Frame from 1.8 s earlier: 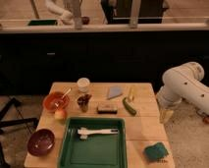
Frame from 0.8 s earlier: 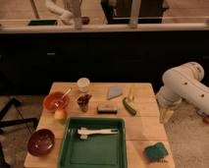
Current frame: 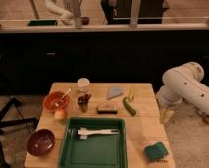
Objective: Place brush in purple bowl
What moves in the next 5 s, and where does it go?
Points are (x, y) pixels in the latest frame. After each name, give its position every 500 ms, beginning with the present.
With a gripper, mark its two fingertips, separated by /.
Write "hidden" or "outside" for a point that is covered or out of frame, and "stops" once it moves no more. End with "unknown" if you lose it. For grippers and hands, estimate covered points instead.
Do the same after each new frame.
robot's right gripper: (162, 122)/(156, 98) (162, 122)/(156, 98) (160, 127)/(153, 102) (150, 133)/(140, 108) (140, 137)/(131, 111) (139, 137)/(131, 112) (131, 139)/(124, 112) (111, 140)/(106, 114) (99, 144)/(91, 118) (99, 144)/(92, 117) (97, 146)/(92, 121)

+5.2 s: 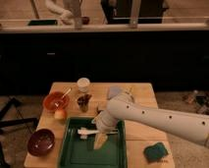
white dish brush: (95, 132) (95, 132) (95, 132) (95, 132) (95, 132) (95, 132) (95, 133) (94, 133) (91, 131) (80, 130) (61, 133)
robot's right gripper: (95, 147)/(91, 122) (92, 148)/(88, 125) (93, 148)/(90, 126) (96, 148)/(93, 126) (97, 147)/(95, 125) (95, 143)/(94, 126) (95, 137)/(95, 132) (94, 134)/(94, 132) (92, 132)/(92, 130) (83, 129)/(82, 127) (66, 131)/(65, 129)

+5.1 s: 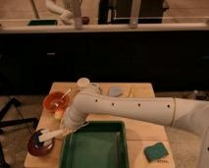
white dish brush: (58, 133) (57, 133) (53, 135) (45, 137) (38, 140) (34, 139) (33, 141) stops
robot's right gripper: (62, 132)/(62, 131) (60, 133)/(60, 131) (55, 134)/(54, 133) (45, 138)/(44, 136) (41, 139)/(40, 138) (37, 139)/(36, 138) (35, 140)/(34, 139) (34, 141)/(33, 140) (37, 144)/(33, 139) (37, 144)/(33, 139) (35, 142)/(34, 140)

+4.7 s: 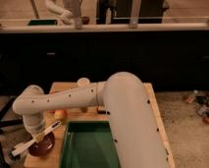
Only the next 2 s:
robot's right gripper: (37, 144)/(33, 139) (35, 142)/(34, 140) (40, 147)/(30, 136) (42, 149)/(27, 133) (42, 149)/(27, 133)

